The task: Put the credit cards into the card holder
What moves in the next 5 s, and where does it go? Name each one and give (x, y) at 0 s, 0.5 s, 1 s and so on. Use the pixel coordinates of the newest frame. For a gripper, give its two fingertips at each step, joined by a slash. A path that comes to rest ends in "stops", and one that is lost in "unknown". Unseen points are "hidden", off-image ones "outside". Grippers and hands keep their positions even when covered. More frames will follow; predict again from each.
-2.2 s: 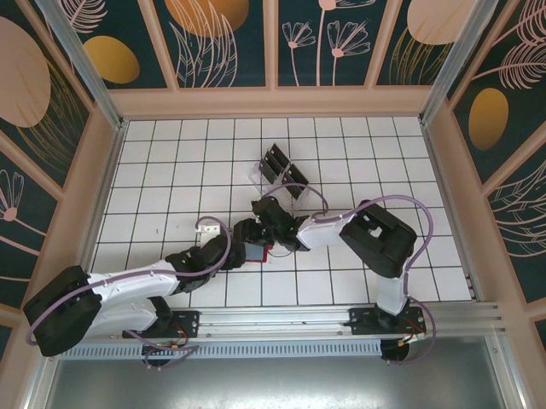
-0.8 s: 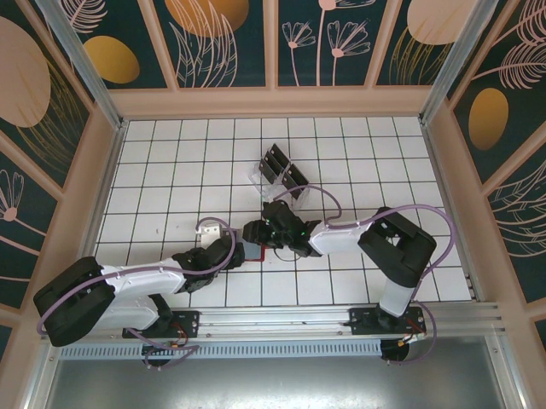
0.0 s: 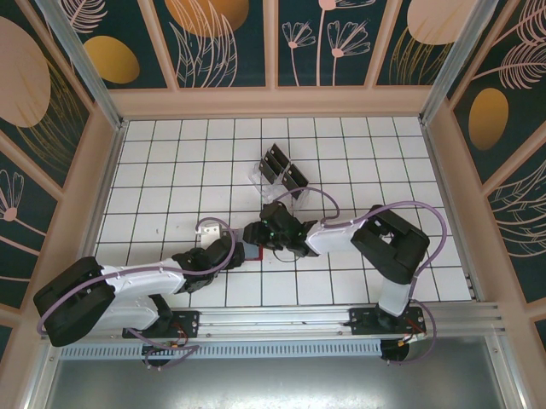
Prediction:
robot's left gripper: (208, 250)/(236, 247) (209, 250)/(237, 247) (208, 250)/(236, 246) (208, 250)/(236, 245) (208, 250)/(236, 245) (203, 247)/(232, 241) (207, 234)/(237, 227) (205, 227)/(234, 221) (210, 239)/(238, 235) (217, 238)/(244, 234) (220, 239)/(247, 236)
robot's right gripper: (246, 235)/(257, 237) (243, 236)/(254, 238) (245, 232)/(256, 235) (247, 235)/(258, 238) (242, 233)/(252, 235) (245, 235)/(255, 237) (263, 226)/(274, 227) (272, 242)/(278, 242) (284, 242)/(284, 242) stops

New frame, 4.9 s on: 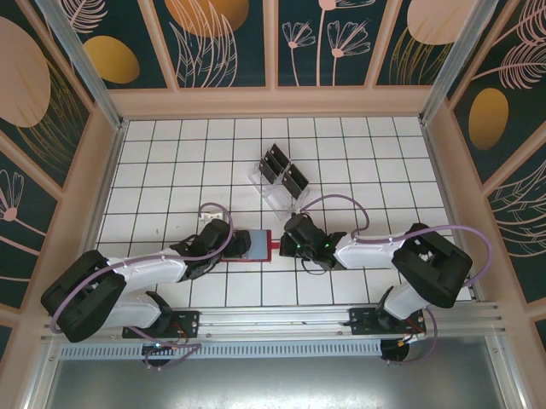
red card holder: (246, 245) (251, 243) (255, 243) stops
robot's left gripper: (218, 239)/(245, 236) (227, 230)/(252, 228) (249, 233)/(273, 233) (253, 237)/(276, 235) (242, 222)/(267, 218) (209, 208)/(235, 197) (208, 225)/(235, 218) (206, 237)/(232, 229) (204, 239)/(230, 230) (214, 249)/(241, 246) (220, 249)/(247, 249)
robot's right gripper: (284, 242)/(284, 242) (283, 244)/(283, 244) (282, 241)/(288, 242) (295, 236)/(301, 238) (277, 242)/(277, 242) (252, 234)/(252, 234) (261, 231)/(261, 231) (259, 223)/(259, 223) (254, 227)/(254, 227) (259, 234)/(259, 234) (258, 234)/(258, 234)

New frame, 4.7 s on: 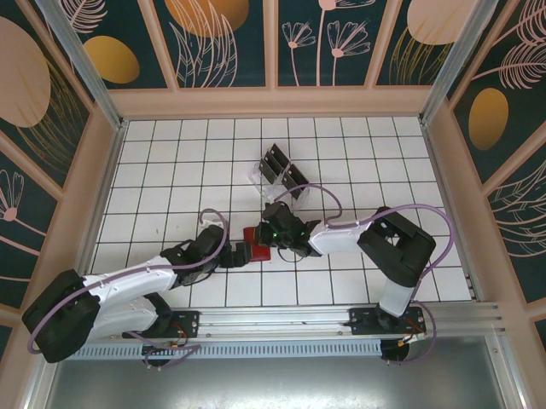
robot's right gripper: (258, 233)/(258, 233) (258, 234)/(258, 234) (258, 235)/(258, 235) (257, 228)/(263, 229) (274, 227)/(284, 227) (278, 230)/(283, 230) (276, 230)/(282, 231) (273, 229)/(280, 229) (275, 232)/(279, 232) (277, 232)/(277, 232) (266, 229)/(266, 229)

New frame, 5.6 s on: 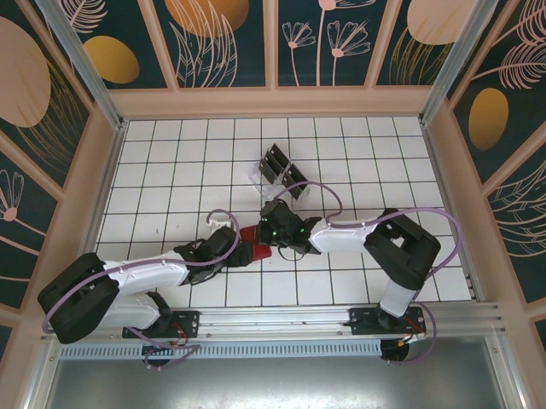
robot's left gripper: (220, 249)/(247, 248) (220, 249)/(247, 248) (220, 249)/(247, 248) (205, 246)/(232, 238) (205, 248)/(233, 240) (206, 248)/(234, 240) (201, 224)/(228, 214) (171, 183)/(199, 169) (141, 164)/(173, 151) (140, 190)/(171, 182) (147, 185)/(178, 179)
robot's right gripper: (259, 233)/(259, 233) (256, 235)/(256, 235) (255, 238)/(255, 238) (253, 242)/(253, 242) (251, 245)/(251, 245) (250, 245)/(250, 245) (239, 241)/(250, 238) (255, 191)/(277, 189) (354, 153)/(383, 166) (385, 178)/(412, 194) (377, 188)/(405, 197)

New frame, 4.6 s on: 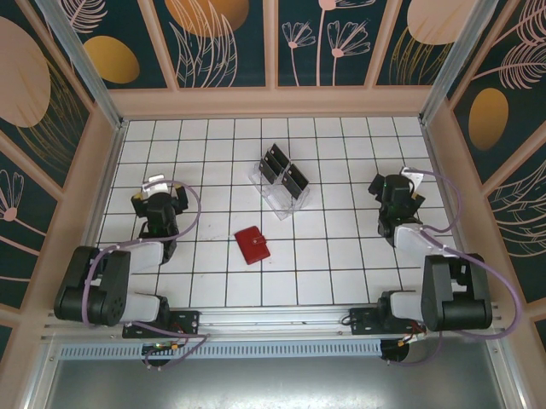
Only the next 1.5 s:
robot's right gripper: (384, 179)/(412, 193) (374, 190)/(403, 198) (374, 179)/(403, 184) (374, 182)/(403, 189)

